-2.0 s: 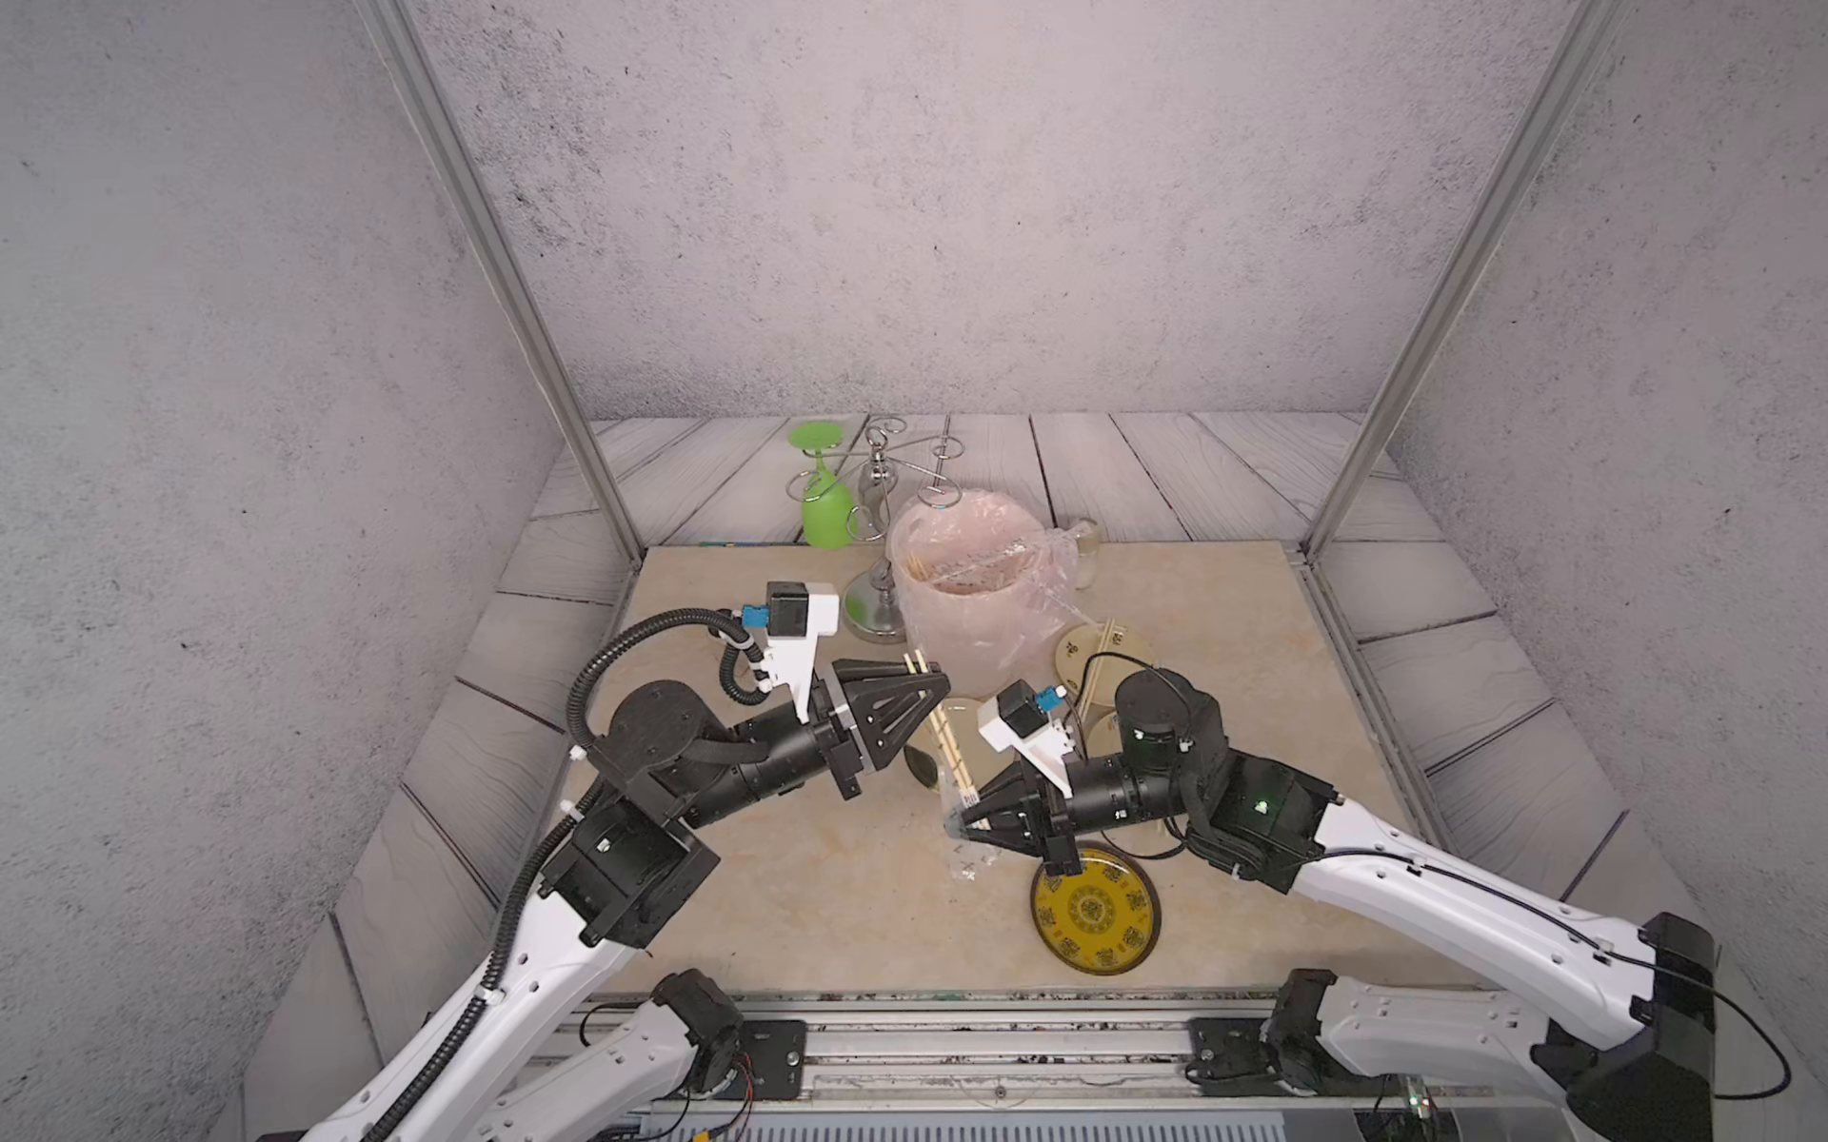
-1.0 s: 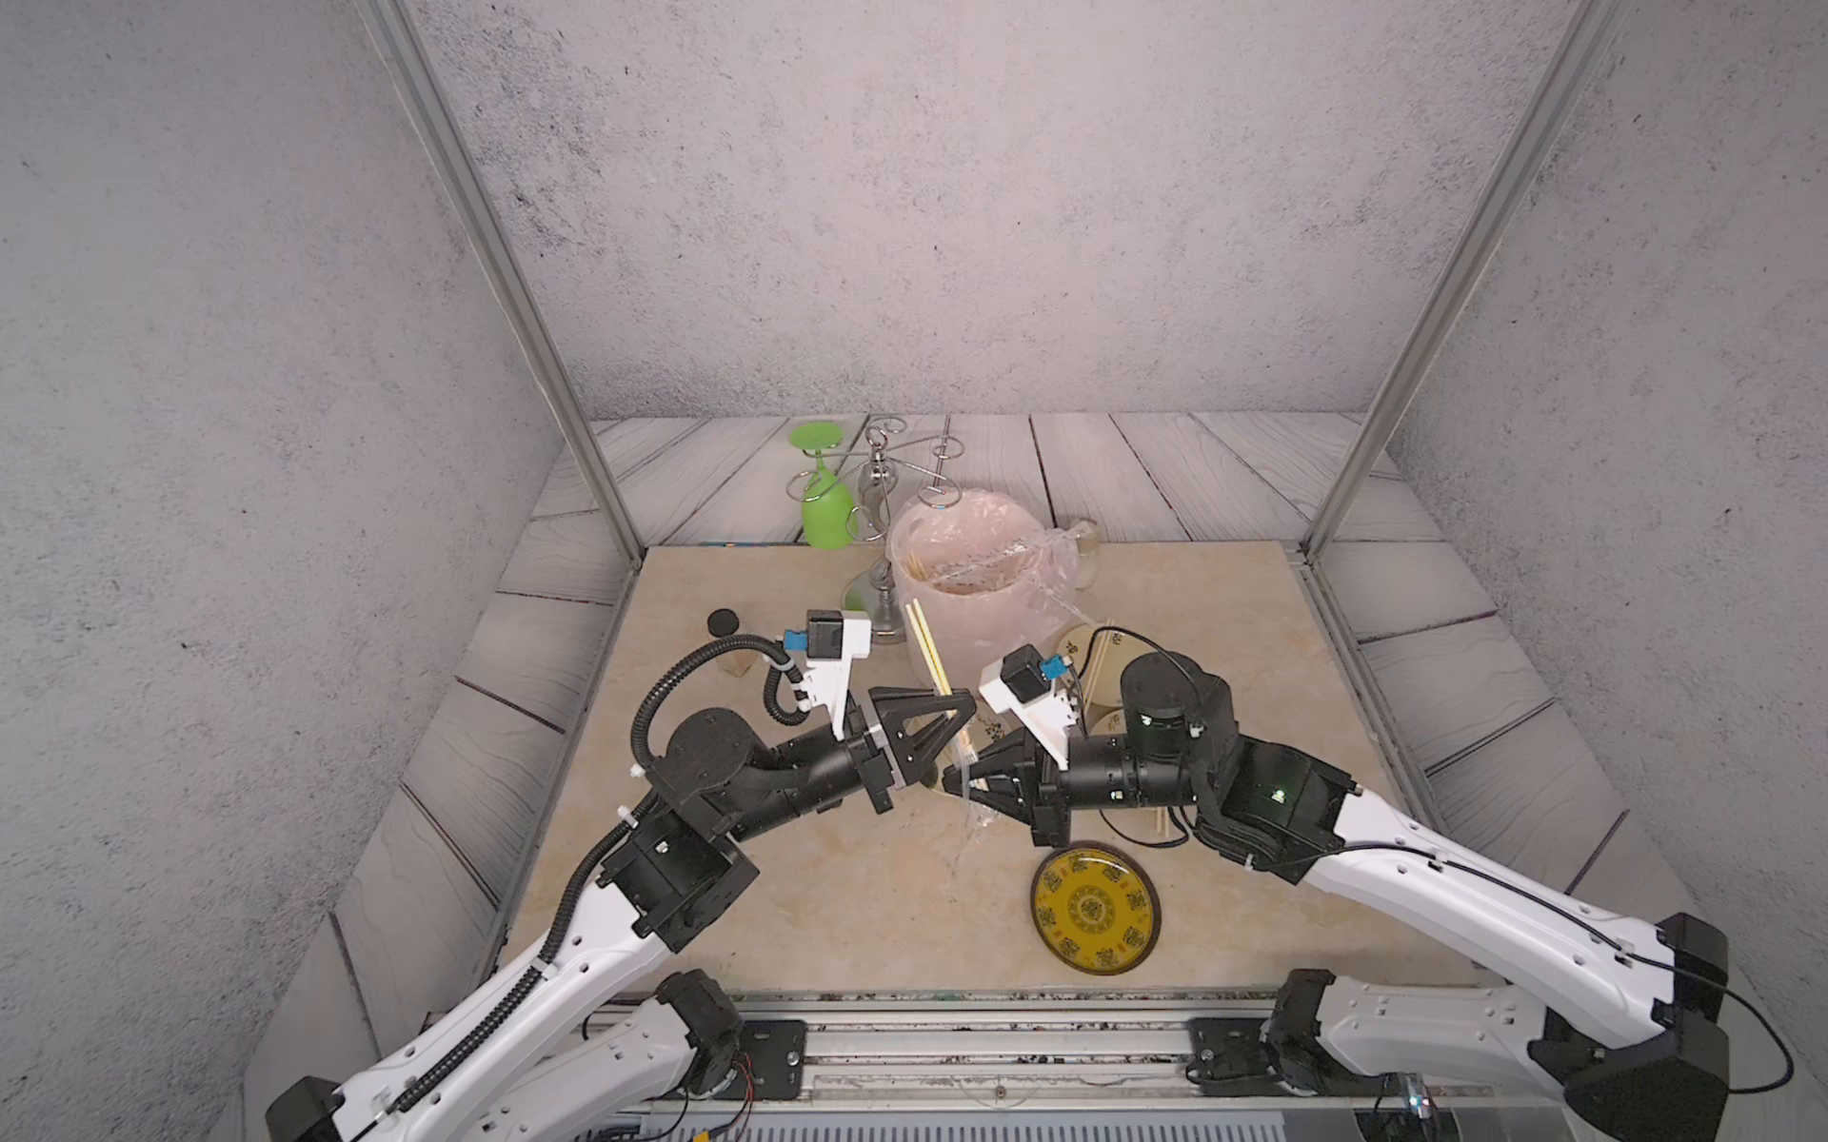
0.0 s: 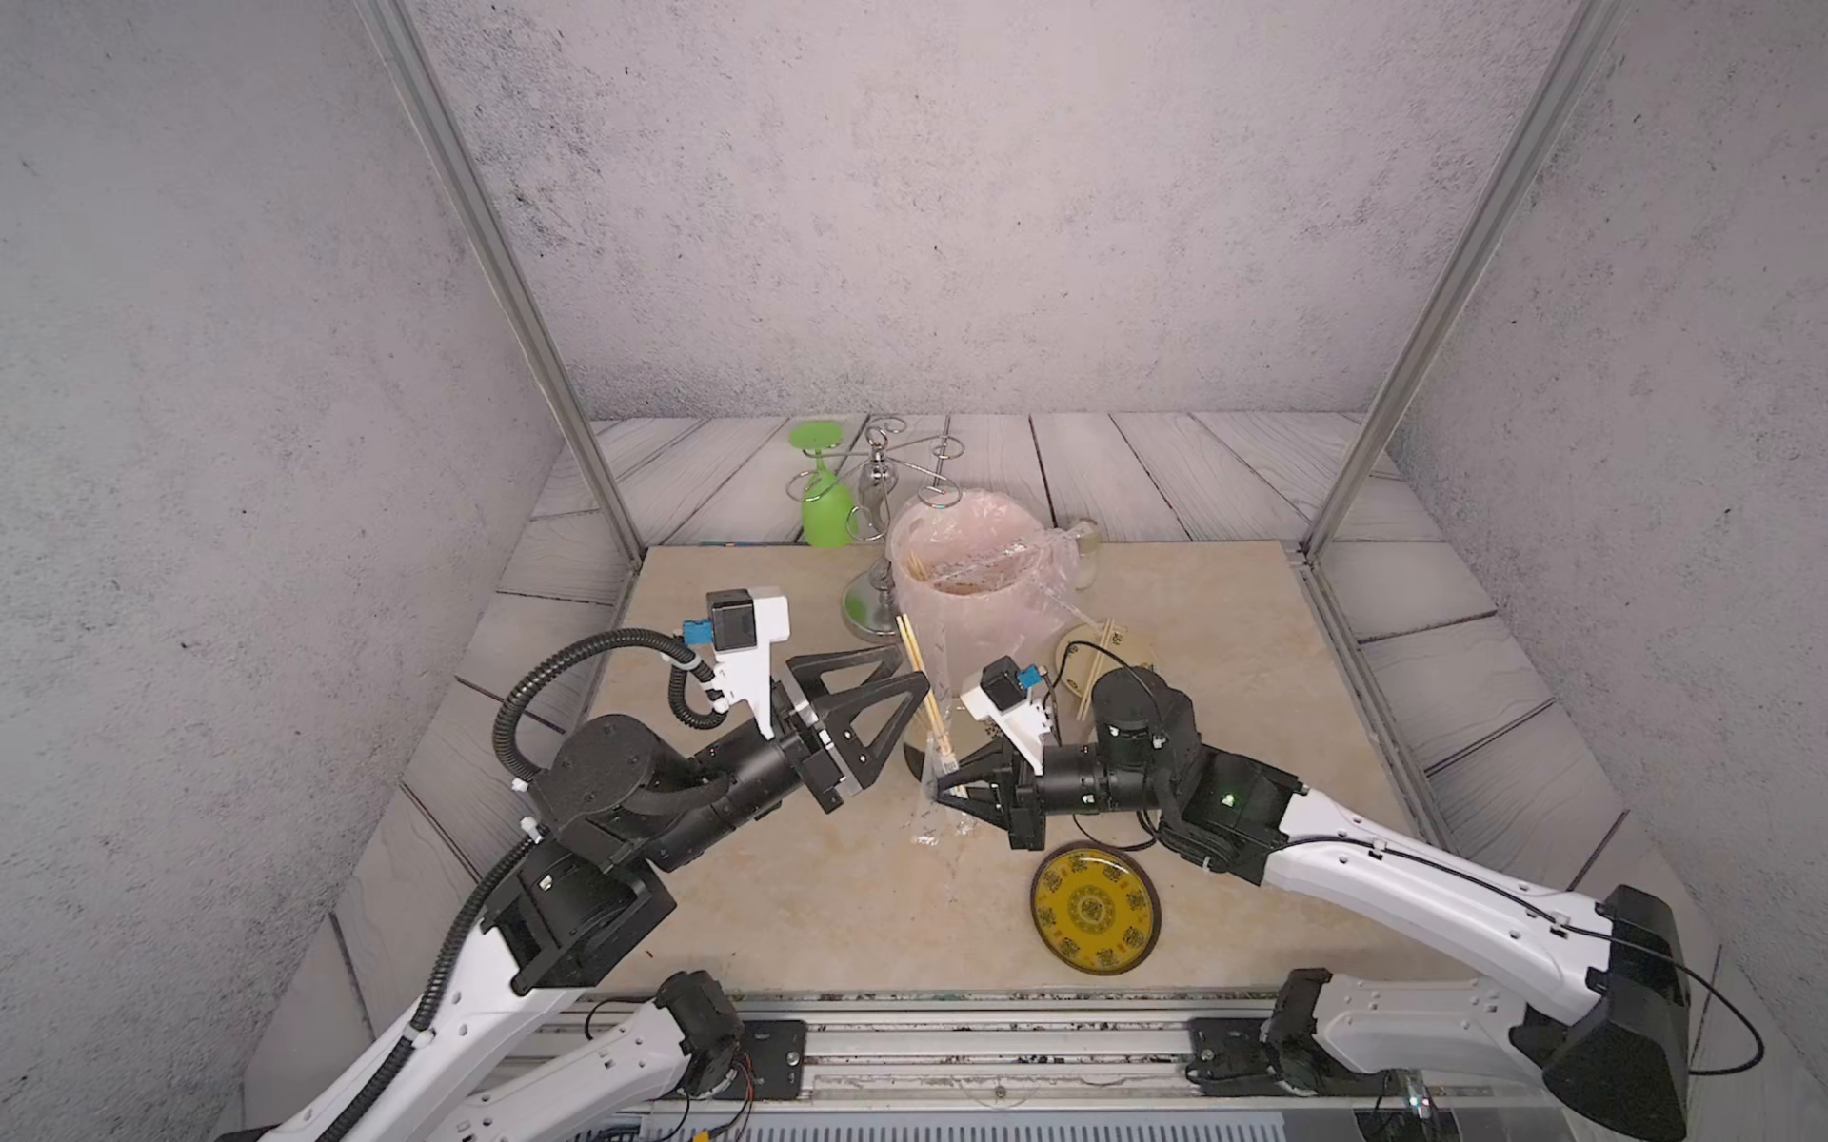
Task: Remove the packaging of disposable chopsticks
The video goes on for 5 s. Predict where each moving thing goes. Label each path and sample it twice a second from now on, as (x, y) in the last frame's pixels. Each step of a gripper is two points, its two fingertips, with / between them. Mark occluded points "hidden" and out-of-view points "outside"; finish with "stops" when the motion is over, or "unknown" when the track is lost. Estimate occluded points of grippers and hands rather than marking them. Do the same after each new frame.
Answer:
pair of wooden chopsticks: (934, 714) (940, 723) (947, 732) (922, 746) (909, 777) (911, 796) (904, 811) (891, 795) (891, 791) (893, 791) (873, 779)
clear plastic chopstick wrapper: (937, 794) (946, 801) (955, 809) (947, 831) (936, 843) (918, 847) (907, 859) (903, 846) stops
robot's left gripper: (903, 654)/(928, 680) (901, 657)/(934, 673) (947, 668)/(949, 669) (913, 681)/(916, 683) (916, 722)/(919, 725) (919, 733)/(921, 737) (904, 745)/(906, 748) (882, 724)/(884, 727) stops
robot's right gripper: (927, 789)/(928, 786) (932, 796)/(933, 792) (938, 812)/(938, 808) (946, 823)/(949, 773) (909, 772)/(906, 723) (900, 759)/(896, 744) (893, 770)/(890, 755) (898, 763)/(896, 745) (901, 784)/(894, 750) (902, 787)/(897, 771) (900, 780)/(900, 778)

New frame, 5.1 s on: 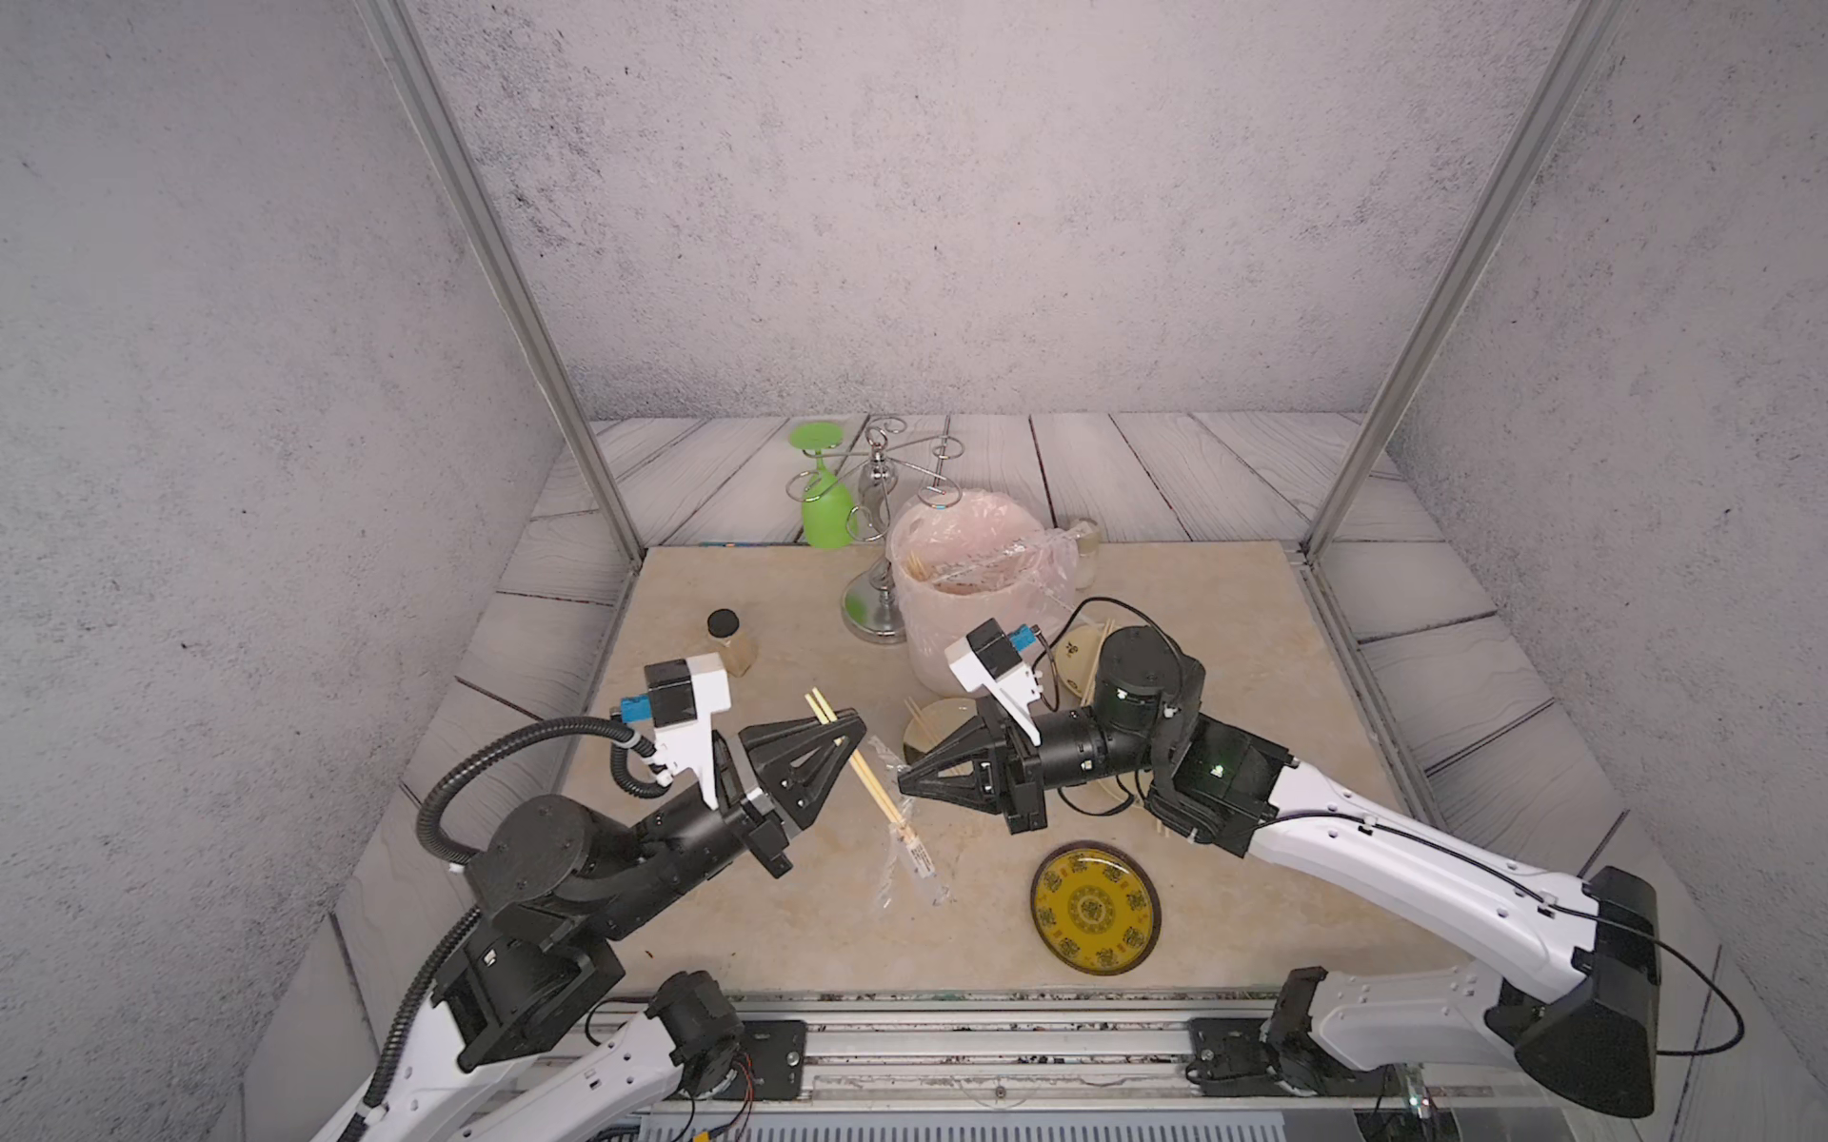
pair of wooden chopsticks: (868, 777) (743, 754) (745, 770) (763, 766) (773, 760) (783, 755) (796, 751) (815, 743) (875, 746) (955, 769) (962, 771)
clear plastic chopstick wrapper: (905, 842) (931, 797) (963, 559) (968, 543) (965, 555) stops
robot's left gripper: (862, 717)/(864, 720) (722, 703)/(724, 707) (729, 724)/(732, 727) (757, 712)/(760, 715) (771, 704)/(775, 706) (765, 703)/(769, 705) (777, 701)/(781, 703) (785, 695)/(789, 696) (898, 688)/(902, 691) (986, 717)/(988, 720) (973, 710)/(975, 714)
robot's right gripper: (900, 783)/(900, 782) (920, 737)/(921, 735) (1001, 452)/(1003, 452) (961, 486)/(980, 473) (956, 528)/(1001, 499) (999, 545)/(1055, 520) (1015, 551)/(1077, 525) (993, 509)/(1049, 487) (1012, 678)/(1031, 644) (974, 793)/(975, 755) (951, 787)/(951, 784)

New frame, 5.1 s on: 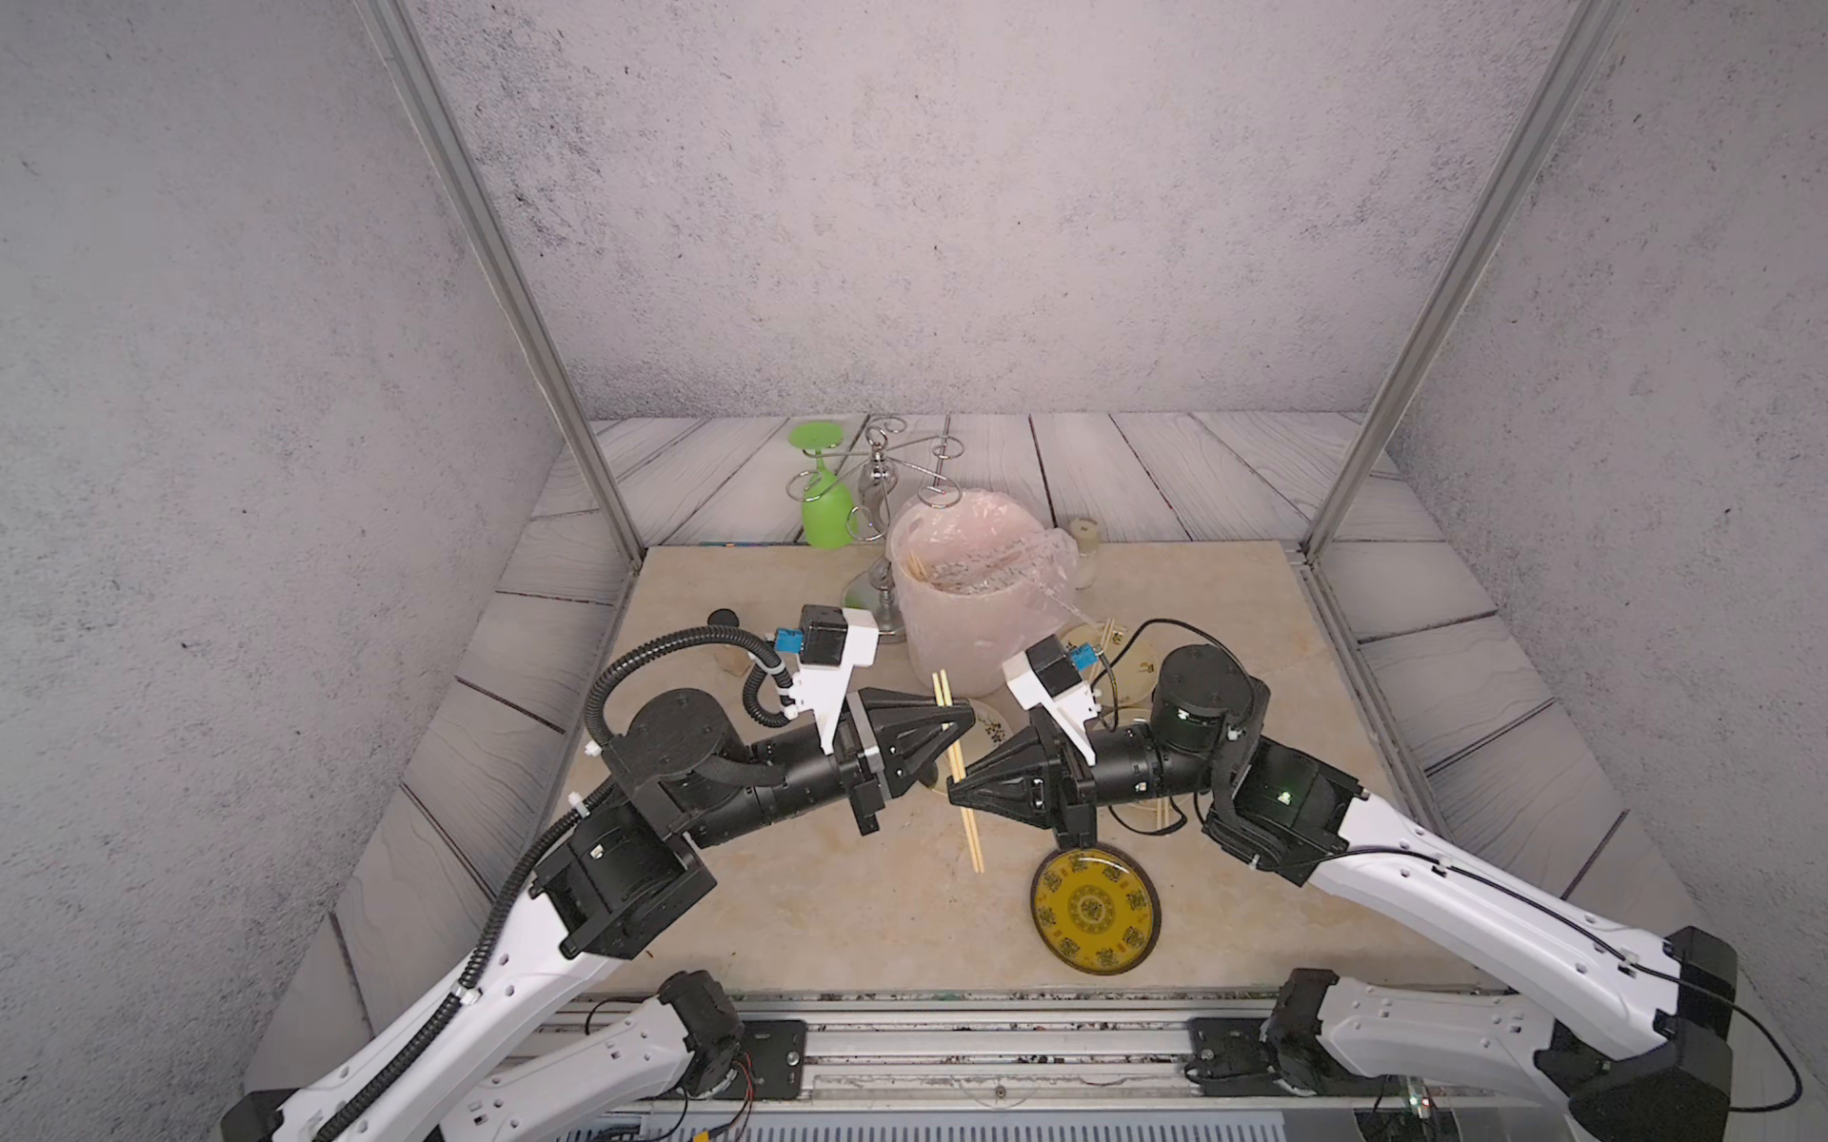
pair of wooden chopsticks: (960, 771) (994, 811) (1108, 905) (1100, 923) stops
robot's left gripper: (968, 708)/(970, 712) (908, 670)/(950, 698) (874, 683)/(922, 704) (856, 692)/(905, 712) (848, 693)/(897, 712) (845, 695)/(894, 714) (844, 695)/(893, 714) (828, 693)/(879, 710) (723, 666)/(784, 659) (697, 717)/(745, 710) (693, 706)/(757, 697)
robot's right gripper: (950, 788)/(949, 785) (983, 822)/(984, 821) (1100, 913)/(1103, 913) (1089, 919)/(1091, 919) (1087, 928)/(1090, 928) (1084, 926)/(1090, 927) (1087, 929)/(1102, 931) (1096, 916)/(1124, 922) (1157, 714)/(1228, 722) (1210, 720)/(1280, 726) (1206, 706)/(1277, 714)

